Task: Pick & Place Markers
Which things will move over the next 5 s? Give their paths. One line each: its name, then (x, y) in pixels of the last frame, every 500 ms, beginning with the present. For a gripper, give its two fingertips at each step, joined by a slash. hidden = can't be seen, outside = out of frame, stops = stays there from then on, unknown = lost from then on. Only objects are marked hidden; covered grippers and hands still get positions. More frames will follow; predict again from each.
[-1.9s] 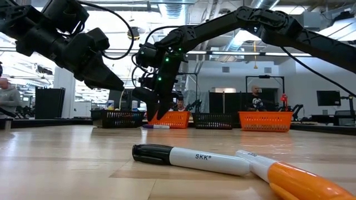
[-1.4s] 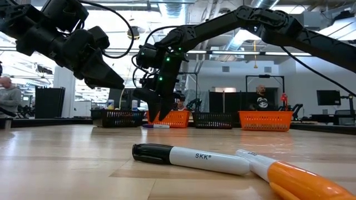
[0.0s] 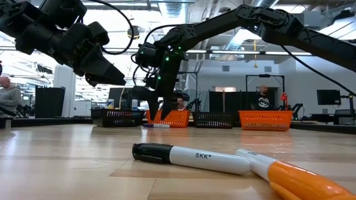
robot's left gripper: (125, 84)/(123, 79) (125, 83)/(123, 78) (123, 81)/(120, 75) (118, 61)/(113, 53) (117, 63)/(112, 55) (117, 63)/(112, 55) (119, 67)/(116, 60) (117, 85)/(115, 79) stops
robot's right gripper: (153, 120)/(161, 120) (149, 116)/(156, 116) (141, 112)/(148, 113) (147, 115)/(154, 117) (155, 111)/(162, 113) (161, 112)/(167, 114) (164, 122)/(171, 123) (164, 127)/(170, 129) (159, 126)/(166, 127) (150, 118)/(156, 121) (145, 114)/(151, 117)

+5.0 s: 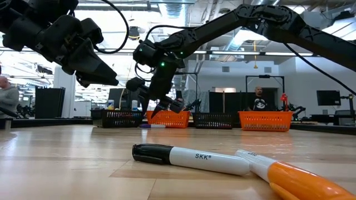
robot's left gripper: (118, 84)/(116, 77) (116, 81)/(113, 74) (113, 82)/(110, 75) (115, 85)/(114, 79) (110, 94)/(110, 91) (106, 97)/(105, 94) (104, 96)/(103, 93) (114, 89)/(115, 85) (120, 89)/(122, 85) stops
robot's right gripper: (145, 114)/(151, 117) (147, 116)/(153, 119) (147, 119)/(153, 122) (143, 117)/(149, 120) (135, 112)/(141, 115) (129, 114)/(135, 118) (121, 105)/(127, 110) (170, 100)/(171, 98) (157, 111)/(156, 108) (151, 120)/(150, 117) (148, 120)/(148, 117)

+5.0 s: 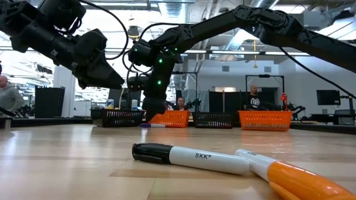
robot's left gripper: (121, 88)/(124, 84) (121, 89)/(124, 84) (121, 89)/(123, 84) (116, 95)/(118, 92) (115, 96)/(116, 93) (112, 97)/(112, 94) (115, 94)/(115, 92) (123, 87)/(123, 87) (146, 106)/(146, 106) (154, 108)/(154, 108) (157, 120)/(157, 120)
robot's right gripper: (148, 120)/(148, 117) (149, 121)/(149, 117) (148, 123)/(148, 119) (149, 125)/(149, 122) (146, 125)/(146, 122) (144, 131)/(144, 128) (160, 90)/(160, 90) (161, 48)/(163, 49) (188, 58)/(191, 59) (209, 62)/(212, 63) (212, 66)/(215, 67)

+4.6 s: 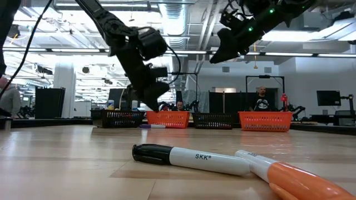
purple-capped marker: (152, 126) (152, 126) (152, 126) (152, 126) (157, 127) (162, 128) (166, 128) stops
robot's left gripper: (156, 111)/(156, 111) (156, 121)/(156, 121) (155, 124)/(155, 124) (149, 121)/(149, 121) (148, 125)/(148, 125) (152, 129)/(152, 129) (162, 129)/(162, 129) (160, 80)/(160, 80) (143, 76)/(142, 74) (118, 64)/(116, 60) (104, 54)/(101, 49)
robot's right gripper: (210, 63)/(213, 63) (212, 67)/(214, 67) (212, 65)/(214, 66) (212, 64)/(214, 65) (212, 64)/(214, 65) (212, 64)/(214, 65) (200, 45)/(202, 48) (199, 41)/(201, 44) (204, 98)/(203, 97) (168, 100)/(170, 101) (153, 103)/(164, 104)

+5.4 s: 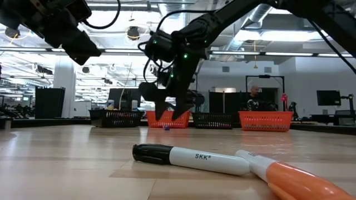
purple-capped marker: (166, 128) (166, 128) (167, 128) (168, 120) (173, 93) (177, 93) (175, 99) hidden hidden hidden hidden
robot's left gripper: (100, 54)/(95, 49) (97, 51)/(92, 45) (98, 51)/(92, 45) (98, 50)/(92, 45) (98, 50)/(92, 45) (98, 50)/(93, 44) (102, 46)/(97, 40) (111, 78)/(107, 74) (125, 64)/(117, 58) (158, 80)/(147, 76) (183, 114)/(172, 113)
robot's right gripper: (159, 120)/(172, 120) (157, 132)/(170, 132) (163, 134)/(169, 133) (169, 120)/(170, 120) (173, 96)/(174, 96) (177, 92)/(179, 92) (173, 99)/(178, 99) (173, 73)/(178, 75) (201, 31)/(206, 34) (264, 3)/(264, 8) outside

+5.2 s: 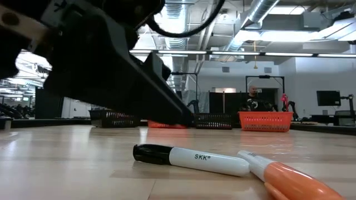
black-capped marker: (190, 159) (190, 159) (193, 156) (193, 139) (182, 62) (171, 78) hidden hidden hidden hidden hidden
orange-capped marker: (289, 179) (288, 179) (279, 180) (272, 181) stops
robot's left gripper: (189, 118)/(177, 117) (183, 139)/(168, 143) (184, 165)/(171, 174) (175, 159)/(170, 161) (178, 64)/(178, 63) (165, 70)/(166, 71) (164, 97)/(164, 98) (164, 102)/(165, 103) (161, 77)/(164, 76) (138, 40)/(140, 30) (145, 39)/(149, 23)
robot's right gripper: outside outside outside outside outside (267, 2)/(270, 9) (231, 48)/(239, 45) (226, 60)/(234, 57) (238, 69)/(238, 64) (315, 25)/(274, 31) (314, 92)/(266, 84)

